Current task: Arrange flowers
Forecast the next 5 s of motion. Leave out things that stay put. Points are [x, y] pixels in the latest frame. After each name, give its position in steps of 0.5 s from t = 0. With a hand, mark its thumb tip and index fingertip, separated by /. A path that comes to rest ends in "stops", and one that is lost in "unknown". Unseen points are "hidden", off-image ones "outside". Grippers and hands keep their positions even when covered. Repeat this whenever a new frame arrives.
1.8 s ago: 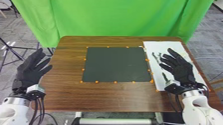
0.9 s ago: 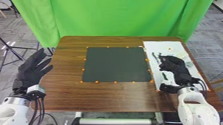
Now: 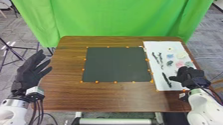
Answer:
dark green leafy stem: [167, 80] [167, 80] [166, 80] [163, 79] [151, 66] [118, 62] [110, 67] [101, 73] [98, 75] [98, 74] [100, 72]
left hand: [52, 68]/[50, 60] [52, 68]/[50, 60] [52, 68]/[50, 60] [51, 68]/[49, 60] [44, 67]/[43, 59] [42, 70]/[41, 62] [45, 70]/[44, 62] [48, 69]/[48, 62] stops
right hand: [169, 78]/[178, 72] [166, 85]/[175, 78] [166, 85]/[169, 78] [161, 85]/[165, 79] [149, 69]/[153, 65] [118, 68]/[119, 63] [108, 73]/[110, 68] [99, 78]/[100, 73] [97, 80]/[96, 74] [98, 79]/[96, 74] [99, 75]/[98, 70]

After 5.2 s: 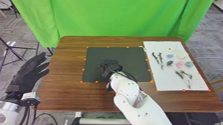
dark green leafy stem: [100, 70] [100, 72] [98, 74] stops
left hand: [49, 71]/[49, 63] [49, 70]/[49, 63] [49, 71]/[49, 63] [49, 71]/[49, 63] [48, 72]/[48, 64] [48, 72]/[48, 64] [47, 72]/[47, 64] [46, 73]/[46, 65] stops
right hand: [99, 73]/[99, 68] [98, 77]/[99, 71] [96, 78]/[98, 72] [95, 78]/[96, 71] [94, 76]/[92, 67] [91, 82]/[94, 72] [112, 71]/[115, 61] [159, 65]/[168, 56] [182, 76]/[193, 67] [186, 86]/[194, 78] [184, 83]/[187, 77]

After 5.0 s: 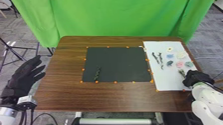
branched yellow-green sprig: [186, 77] [186, 70] [161, 59] [125, 65] [115, 73] [113, 73] stops
right hand: [184, 83]/[187, 77] [185, 76]/[189, 70] [161, 66]/[164, 60] [127, 71]/[129, 64] [116, 79]/[118, 72] [112, 78]/[116, 70] [118, 73]/[126, 65] [124, 67]/[136, 59] [148, 65]/[157, 58] [158, 65]/[165, 59] [158, 67]/[162, 61]

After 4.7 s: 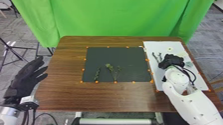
forked dark green sprig: [158, 60] [156, 61] [152, 62] [140, 67] [135, 70] [129, 72] stops
left hand: [47, 74]/[47, 67] [47, 74]/[47, 67] [47, 75]/[47, 67] [47, 75]/[47, 67] [47, 75]/[47, 67] [47, 75]/[47, 67] [47, 75]/[47, 67] [47, 75]/[47, 67] [46, 74]/[46, 67] [44, 74]/[44, 67] [45, 70]/[45, 63]
right hand: [159, 66]/[164, 60] [157, 67]/[161, 61] [153, 69]/[155, 63] [143, 74]/[145, 67] [137, 77]/[140, 70] [132, 80]/[135, 73] [137, 75]/[142, 67] [148, 67]/[155, 59] [154, 66]/[159, 59] [161, 66]/[164, 60] [133, 68]/[134, 62]

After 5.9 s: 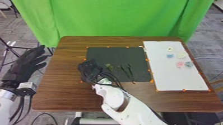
pink flower: [179, 64] [179, 64] [179, 64] [179, 64] [179, 64] hidden hidden hidden [157, 62] stops
left hand: [46, 64]/[47, 57] [47, 64]/[48, 57] [48, 65]/[48, 58] [46, 65]/[47, 58] [42, 67]/[42, 59] [39, 70]/[39, 62] [36, 72]/[36, 65] [36, 72]/[36, 64] stops
right hand: [83, 72]/[79, 66] [85, 74]/[81, 68] [85, 75]/[83, 68] [86, 75]/[84, 67] [96, 73]/[95, 61] [141, 68]/[144, 58] [177, 64]/[182, 55] [174, 64]/[178, 55] [172, 64]/[174, 55] [162, 66]/[162, 56] [155, 66]/[155, 57]

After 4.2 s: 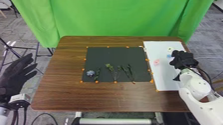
pink flower: [157, 62] [157, 62] [156, 62] [121, 54] hidden hidden hidden hidden hidden hidden [99, 63]
left hand: [37, 72]/[37, 64] [38, 72]/[38, 64] [37, 72]/[38, 65] [38, 73]/[38, 65] [41, 72]/[41, 64] [43, 71]/[44, 63] [44, 70]/[45, 63] [45, 70]/[45, 63] [45, 70]/[45, 63] [44, 71]/[45, 64] [43, 73]/[44, 65]
right hand: [170, 64]/[172, 55] [156, 68]/[156, 57] [154, 65]/[155, 58] [120, 57]/[120, 49] [110, 58]/[109, 51] [101, 60]/[98, 52] [97, 61]/[95, 53] [98, 63]/[96, 54] [98, 65]/[97, 55] [98, 64]/[98, 53] [98, 63]/[98, 51]

